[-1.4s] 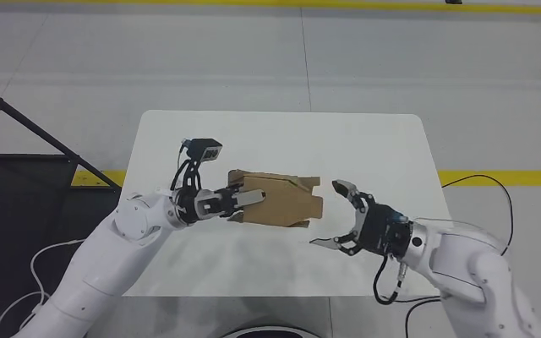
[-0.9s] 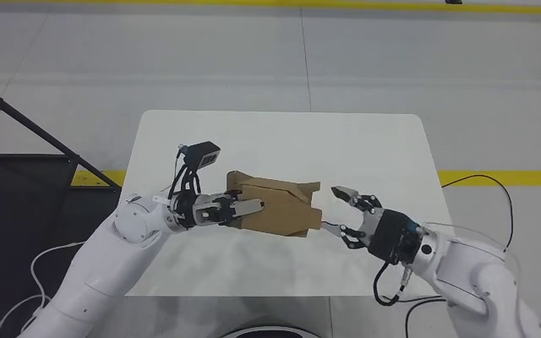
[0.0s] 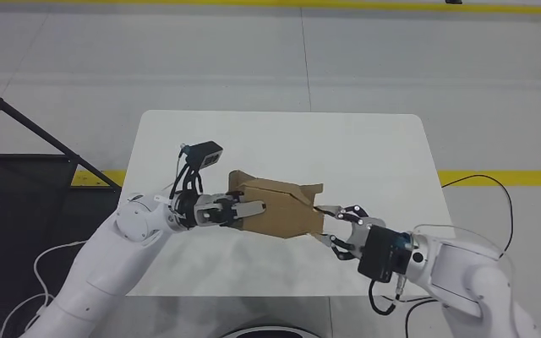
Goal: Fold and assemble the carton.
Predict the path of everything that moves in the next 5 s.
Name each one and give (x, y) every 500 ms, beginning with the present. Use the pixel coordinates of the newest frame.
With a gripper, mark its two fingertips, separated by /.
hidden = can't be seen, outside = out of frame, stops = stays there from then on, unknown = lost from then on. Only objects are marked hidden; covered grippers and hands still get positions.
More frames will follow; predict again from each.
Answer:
robot's left gripper: (267, 204)/(266, 204) (269, 207)/(268, 208) (272, 209)/(272, 210) (273, 209)/(273, 209) (274, 208)/(274, 208) (270, 198)/(270, 198) (257, 190)/(257, 189) (266, 198)/(265, 198) (266, 197)/(265, 197) (265, 196)/(264, 196) (267, 200)/(267, 200)
robot's right gripper: (304, 235)/(315, 202) (306, 227)/(316, 200) (298, 229)/(308, 203) (288, 236)/(297, 208) (282, 243)/(289, 213) (302, 234)/(316, 194) (337, 234)/(361, 180) (330, 255)/(366, 173) (305, 257)/(327, 189) (299, 232)/(308, 204) (290, 234)/(296, 208)

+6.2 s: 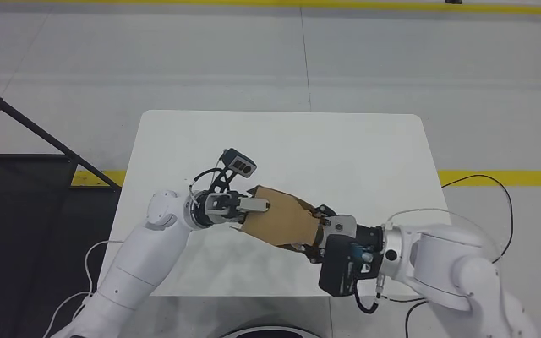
robot's left gripper: (271, 204)/(271, 204) (266, 199)/(266, 199) (271, 199)/(270, 199) (275, 203)/(275, 203) (274, 204)/(273, 204) (275, 205)/(275, 205) (276, 204)/(275, 204) (275, 207)/(274, 207) (277, 213)/(276, 214) stops
robot's right gripper: (274, 240)/(280, 210) (294, 234)/(305, 199) (332, 241)/(373, 166) (329, 239)/(374, 162) (317, 235)/(359, 162) (309, 244)/(345, 174) (318, 249)/(353, 170) (319, 241)/(350, 169) (311, 241)/(340, 172) (304, 237)/(333, 172) (308, 232)/(339, 169)

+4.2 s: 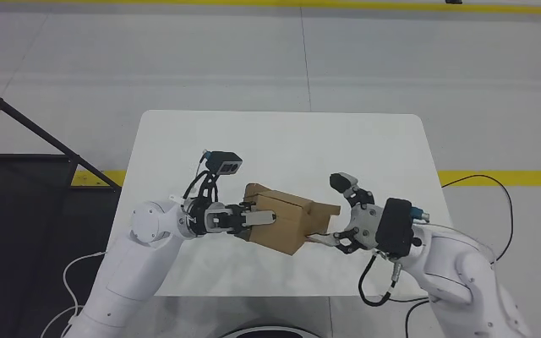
brown cardboard carton: (283, 220) (282, 219) (281, 216) (281, 214) (281, 212) (282, 214) (281, 212) (279, 208) stops
robot's left gripper: (277, 215)/(277, 215) (277, 214)/(276, 214) (275, 211)/(275, 211) (273, 208)/(273, 208) (273, 207)/(272, 207) (275, 209)/(275, 210) (273, 206)/(273, 206) (268, 200)/(267, 201) (271, 203)/(271, 203) stops
robot's right gripper: (307, 241)/(335, 172) (304, 237)/(333, 172) (323, 225)/(352, 168) (345, 233)/(349, 183) (350, 247)/(330, 192) (357, 254)/(328, 190) (351, 254)/(328, 192) (350, 256)/(329, 200) (335, 251)/(315, 196) (321, 246)/(312, 194) (320, 241)/(311, 192)

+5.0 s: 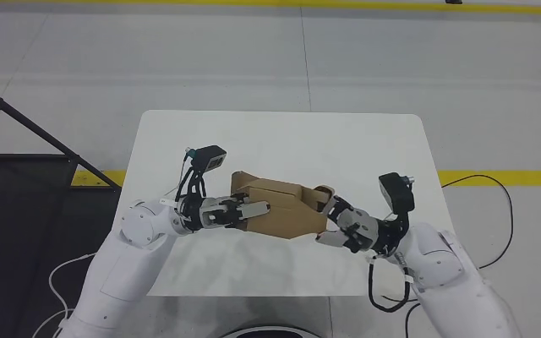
brown cardboard carton: (277, 206) (275, 205) (272, 205) (271, 204) (271, 205) (268, 205) (266, 204) (264, 204) stops
robot's right gripper: (320, 241)/(311, 192) (312, 223)/(307, 200) (314, 223)/(309, 201) (309, 228)/(302, 206) (310, 218)/(304, 202) (301, 221)/(295, 206) (299, 219)/(294, 202) (301, 217)/(298, 201) (296, 218)/(294, 201) (291, 222)/(289, 204) (294, 223)/(294, 200)

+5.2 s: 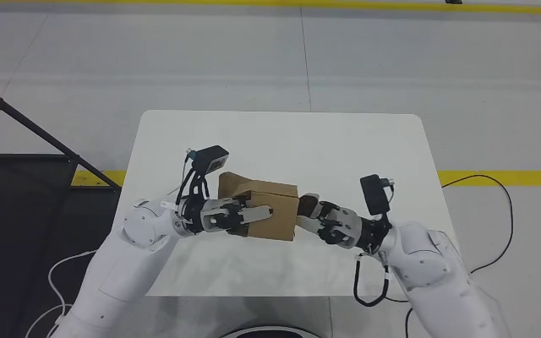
brown cardboard carton: (263, 208) (263, 208) (264, 208) (265, 210) (267, 208) (266, 206) (270, 208) (274, 210) (278, 212) (280, 213) (281, 216)
robot's left gripper: (274, 208)/(273, 209) (273, 208)/(273, 209) (274, 210)/(274, 210) (275, 210)/(275, 210) (273, 208)/(273, 209) (272, 207)/(272, 207) (273, 207)/(273, 207) (274, 207)/(273, 207) (292, 226)/(292, 227) (293, 226)/(293, 227) (297, 235)/(297, 235)
robot's right gripper: (294, 222)/(296, 199) (292, 217)/(294, 202) (284, 217)/(287, 202) (282, 223)/(284, 207) (294, 221)/(297, 200) (309, 220)/(311, 198) (330, 260)/(335, 186) (331, 261)/(335, 186) (332, 260)/(338, 184) (335, 260)/(343, 184) (335, 260)/(343, 184)

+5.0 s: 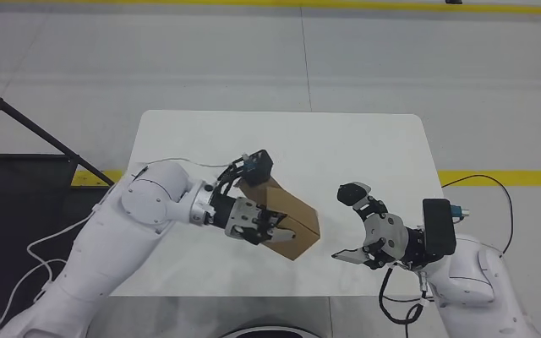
brown cardboard carton: (281, 216) (278, 209) (271, 206) (264, 206) (261, 207) (263, 208) (266, 209) (270, 209) stops
robot's left gripper: (297, 235)/(297, 235) (294, 236)/(294, 236) (285, 233)/(285, 234) (271, 231)/(271, 231) (265, 233)/(265, 234) (267, 227)/(266, 235) (277, 203)/(273, 237) (270, 174)/(274, 232) (240, 168)/(252, 226) (233, 177)/(250, 231) (226, 176)/(249, 222)

